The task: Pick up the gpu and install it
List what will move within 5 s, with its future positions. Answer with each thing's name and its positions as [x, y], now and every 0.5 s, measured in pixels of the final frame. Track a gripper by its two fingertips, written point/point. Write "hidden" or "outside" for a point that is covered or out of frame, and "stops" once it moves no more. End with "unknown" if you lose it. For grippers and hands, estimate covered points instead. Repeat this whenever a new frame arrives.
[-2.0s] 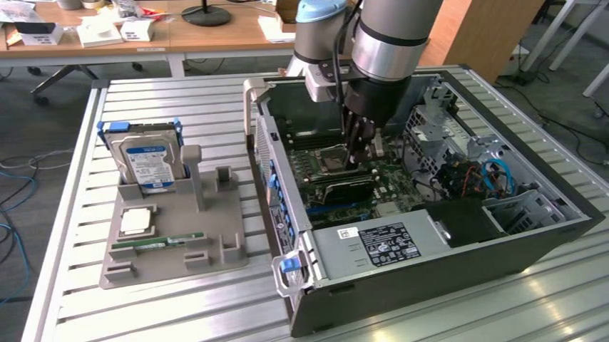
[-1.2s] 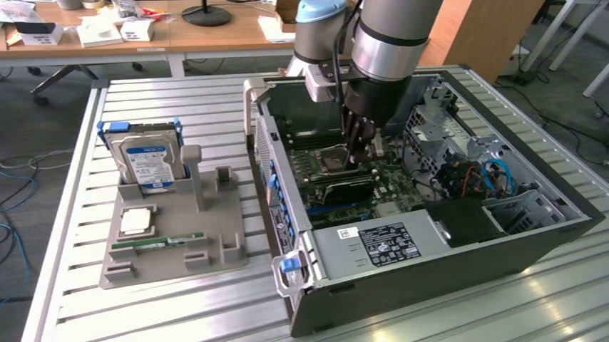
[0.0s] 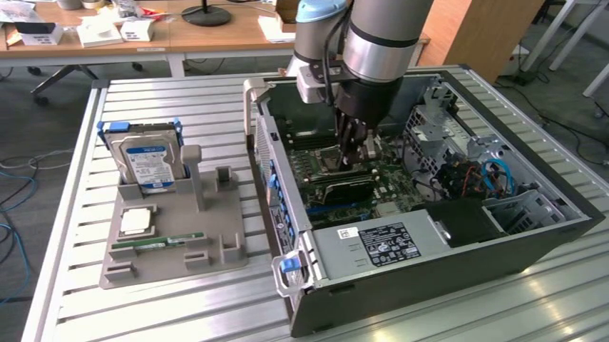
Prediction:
gripper: [342, 166]/[343, 167] [340, 167]/[340, 167] [340, 167]/[340, 167] [339, 170]/[339, 170] [338, 172]/[339, 173] [338, 172]/[338, 172] [337, 171]/[337, 171] [337, 172]/[337, 172] stops

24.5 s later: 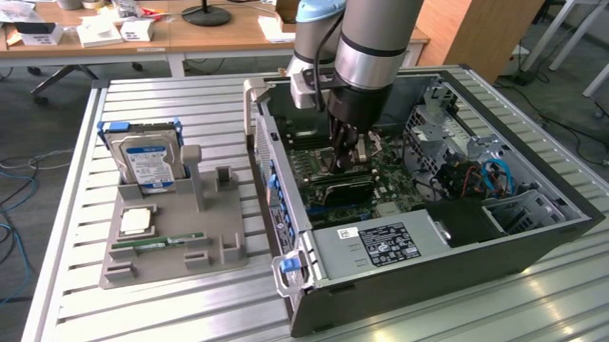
metal CPU socket lever: [332, 167] [332, 167] [330, 166] [329, 166] [328, 165] [324, 165] [321, 165] [318, 165] [315, 165] [312, 165] [309, 166]
gripper: [337, 169]/[337, 169] [336, 169]/[337, 169] [332, 169]/[332, 170] [331, 169]/[331, 170] [328, 170]/[328, 170] [324, 171]/[324, 171] [318, 171]/[318, 172] [314, 172]/[314, 173] [311, 173]/[311, 174] [307, 174]/[307, 174] [304, 174]/[304, 175]

